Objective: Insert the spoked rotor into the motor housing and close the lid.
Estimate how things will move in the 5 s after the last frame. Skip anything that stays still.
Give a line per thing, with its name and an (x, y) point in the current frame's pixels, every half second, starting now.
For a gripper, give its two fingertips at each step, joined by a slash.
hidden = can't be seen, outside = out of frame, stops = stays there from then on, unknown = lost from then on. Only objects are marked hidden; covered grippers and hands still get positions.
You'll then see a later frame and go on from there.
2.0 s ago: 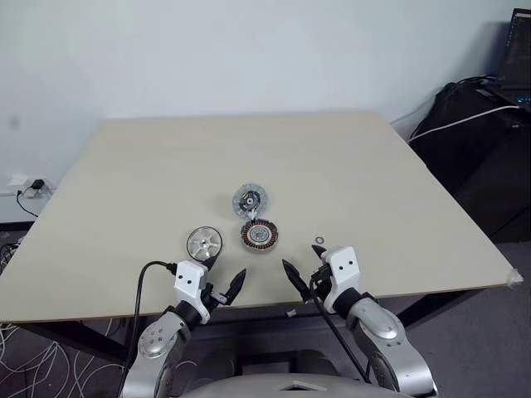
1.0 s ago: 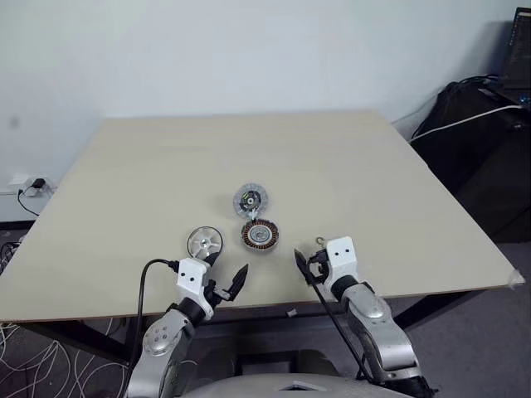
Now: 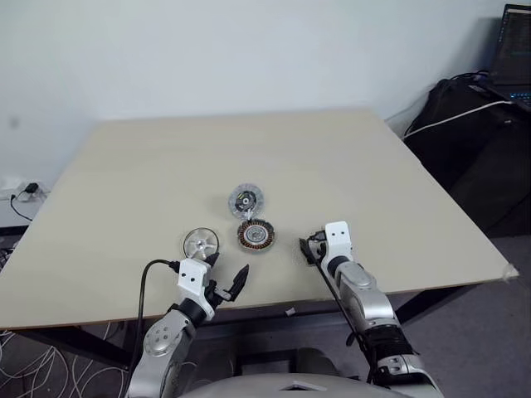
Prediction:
small metal washer: (315, 240) (304, 237) (276, 233) (255, 234) (253, 234) (253, 234) hidden hidden (251, 235) hidden hidden
right gripper: (300, 239)/(322, 237) (301, 237)/(307, 235) (273, 232)/(278, 230) (252, 234)/(257, 231) (251, 234)/(256, 231) (248, 234)/(254, 230) (244, 233)/(251, 228) (246, 232)/(251, 229) (246, 234)/(251, 231) (243, 232)/(248, 229) (240, 226)/(245, 221)

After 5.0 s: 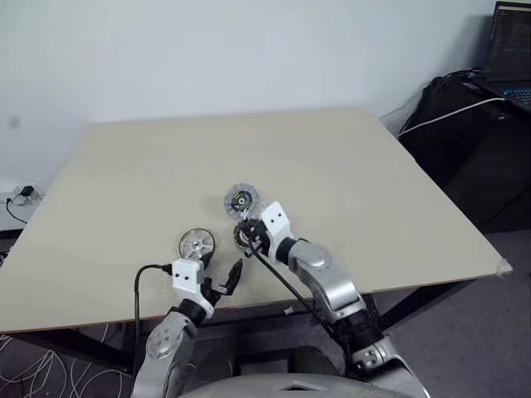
silver spoked rotor: (197, 245) (199, 244) (200, 243) (202, 242) (202, 238) (202, 237) (219, 231) (240, 223) (256, 223) (256, 228) (255, 232)
left gripper: (212, 251)/(241, 258) (171, 253)/(197, 243) (185, 254)/(199, 242) (202, 252)/(210, 243) (196, 244)/(198, 237) (202, 240)/(205, 234) (217, 237)/(219, 231) (235, 230)/(237, 223) (250, 231)/(252, 225) (251, 235)/(254, 229) (253, 238)/(256, 231)
right gripper: (240, 226)/(245, 221) (264, 244)/(267, 242) (269, 243)/(272, 240) (268, 242)/(271, 240) (269, 244)/(272, 241) (269, 245)/(272, 242) (270, 244)/(273, 242) (271, 243)/(274, 241) (273, 244)/(276, 241) (275, 244)/(278, 242) (277, 245)/(280, 243)

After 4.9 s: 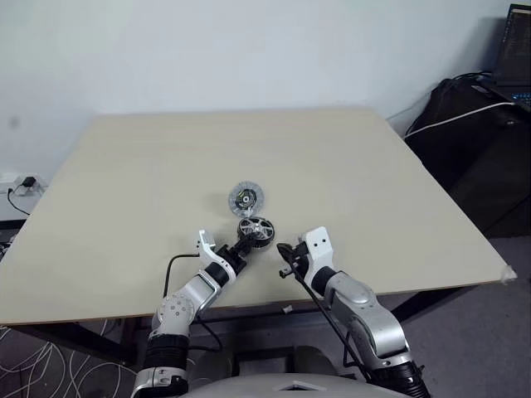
left gripper: (253, 239)/(256, 233) (251, 235)/(256, 221) (237, 248)/(242, 238) (224, 257)/(228, 251) (221, 255)/(225, 250) stops
right gripper: (276, 245)/(280, 243) (278, 245)/(281, 243) (276, 241)/(279, 239) (271, 237)/(275, 234) (264, 239)/(267, 237) (257, 239)/(260, 236) (257, 235)/(260, 232) (257, 231)/(261, 229) (263, 232)/(273, 227) (268, 233)/(285, 226) (270, 242)/(291, 226)

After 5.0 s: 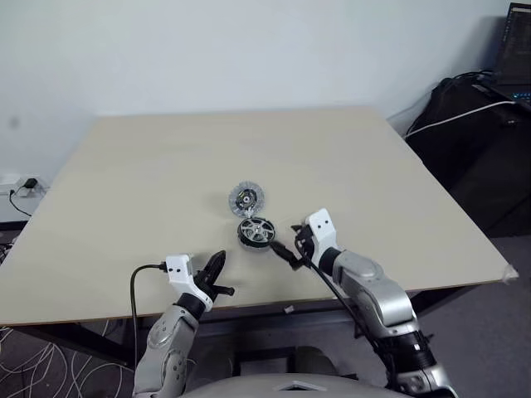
right gripper: (270, 242)/(291, 226) (250, 255)/(272, 230) (263, 238)/(261, 228) (270, 241)/(265, 233) (275, 246)/(268, 229) (273, 246)/(261, 225) (268, 239)/(262, 225) (266, 235)/(262, 227) stops

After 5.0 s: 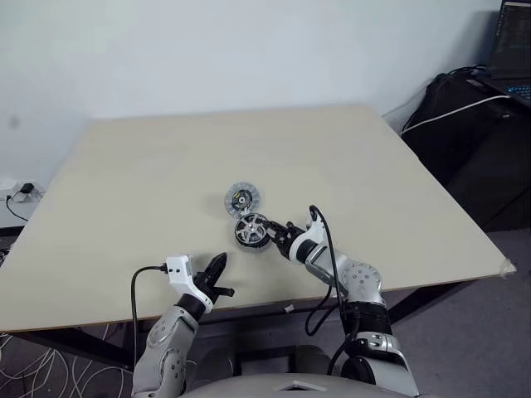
silver spoked rotor: (252, 230) (254, 233) (253, 233) (254, 233) (255, 233) (256, 233) (257, 234) (257, 235) (258, 235) (263, 237) (273, 238)
motor housing with copper coils: (253, 235) (254, 235) (253, 235) (254, 235) (255, 235) (256, 235) (257, 236) (257, 237) (258, 238) (263, 240) (273, 240)
round lid with circuit board: (242, 200) (241, 201) (240, 201) (242, 200) (243, 200) (245, 200) (246, 200) (247, 200) (249, 201) (267, 203) (290, 212)
left gripper: (222, 256)/(227, 252) (223, 257)/(227, 253) (223, 257)/(227, 253) (224, 257)/(228, 253) (227, 255)/(231, 252) (231, 253)/(235, 252) (231, 254)/(235, 254) stops
right gripper: (266, 233)/(262, 223) (277, 225)/(268, 208) (273, 230)/(272, 221) (249, 235)/(254, 226) (251, 248)/(256, 223) (253, 261)/(258, 219) (256, 262)/(260, 218) (259, 258)/(261, 220) (261, 255)/(261, 222) (261, 255)/(271, 225) (266, 252)/(283, 228)

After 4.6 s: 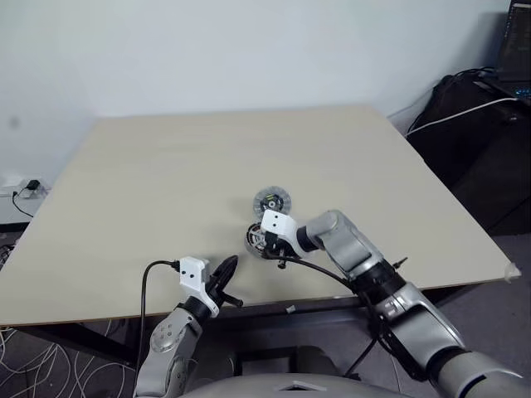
silver spoked rotor: (265, 238) (275, 238) (285, 237) (292, 239) (289, 242) (284, 243) (282, 244) (287, 244) stops
motor housing with copper coils: (265, 240) (275, 240) (285, 240) (292, 242) (289, 245) (284, 246) (282, 246) (287, 246) stops
round lid with circuit board: (272, 204) (294, 213) (316, 223) (332, 231) (329, 231) (316, 221) (310, 218) (316, 221) (316, 221) (315, 220) (304, 224)
right gripper: (261, 255)/(273, 226) (267, 251)/(285, 229) (272, 246)/(298, 231) (275, 243)/(307, 235) (270, 246)/(304, 238) (260, 248)/(296, 234) (221, 207)/(254, 191) (320, 189)/(344, 177) (355, 213)/(363, 201) (334, 208)/(337, 203) (305, 211)/(308, 209)

